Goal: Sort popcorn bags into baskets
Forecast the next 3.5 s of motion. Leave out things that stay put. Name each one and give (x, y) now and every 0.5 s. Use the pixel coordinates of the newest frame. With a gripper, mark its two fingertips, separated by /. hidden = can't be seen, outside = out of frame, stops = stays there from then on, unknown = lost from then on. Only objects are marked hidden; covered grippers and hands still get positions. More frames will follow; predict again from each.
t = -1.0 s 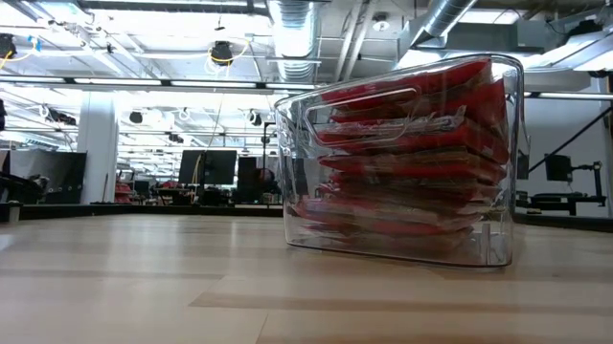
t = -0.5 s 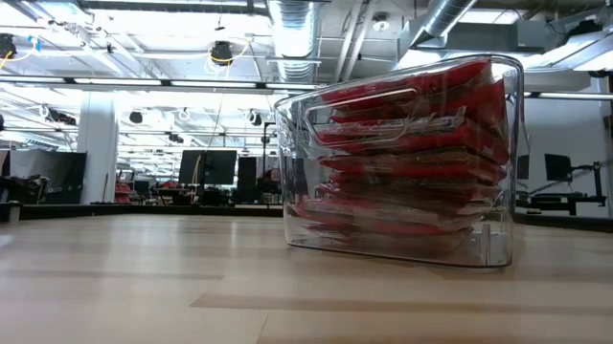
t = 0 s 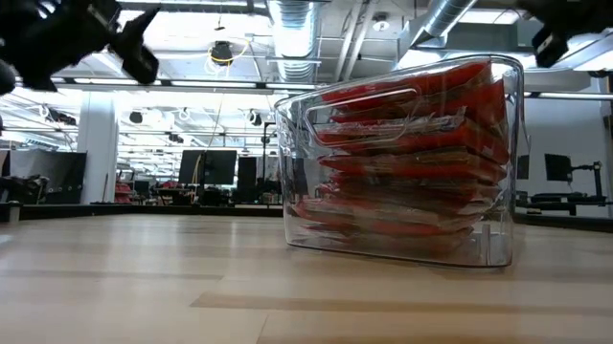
robot's left gripper: outside (166, 36)/(149, 12) (168, 91)/(159, 67) (157, 155)/(157, 134) (163, 163)/(166, 144) stops
robot's right gripper: outside (495, 65)/(487, 77) (489, 75)/(483, 86) stops

